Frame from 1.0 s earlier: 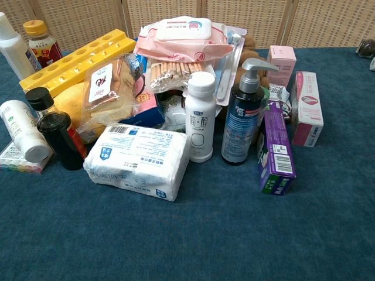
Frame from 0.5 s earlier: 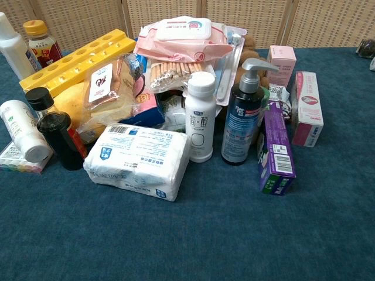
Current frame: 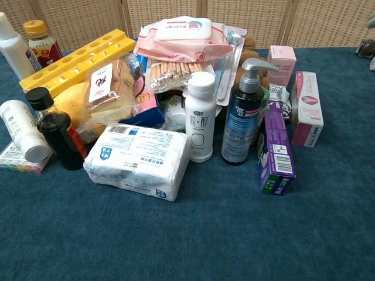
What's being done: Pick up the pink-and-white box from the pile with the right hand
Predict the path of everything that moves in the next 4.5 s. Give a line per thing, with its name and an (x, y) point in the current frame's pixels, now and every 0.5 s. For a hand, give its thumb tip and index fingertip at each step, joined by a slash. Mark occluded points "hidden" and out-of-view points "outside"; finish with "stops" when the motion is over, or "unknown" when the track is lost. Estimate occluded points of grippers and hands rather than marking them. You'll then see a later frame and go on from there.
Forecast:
pink-and-white box: (306, 108) (306, 108) (306, 108) (306, 108) (308, 108) (315, 109) (326, 108) (338, 103) (335, 79) (329, 37)
right robot hand: outside (374, 116)/(332, 62) (358, 126)/(307, 87) (345, 130)/(292, 97) (343, 133)/(293, 105) (342, 138)/(303, 117) (346, 135)/(317, 114) (361, 118)/(335, 96) (371, 89)/(345, 68) outside

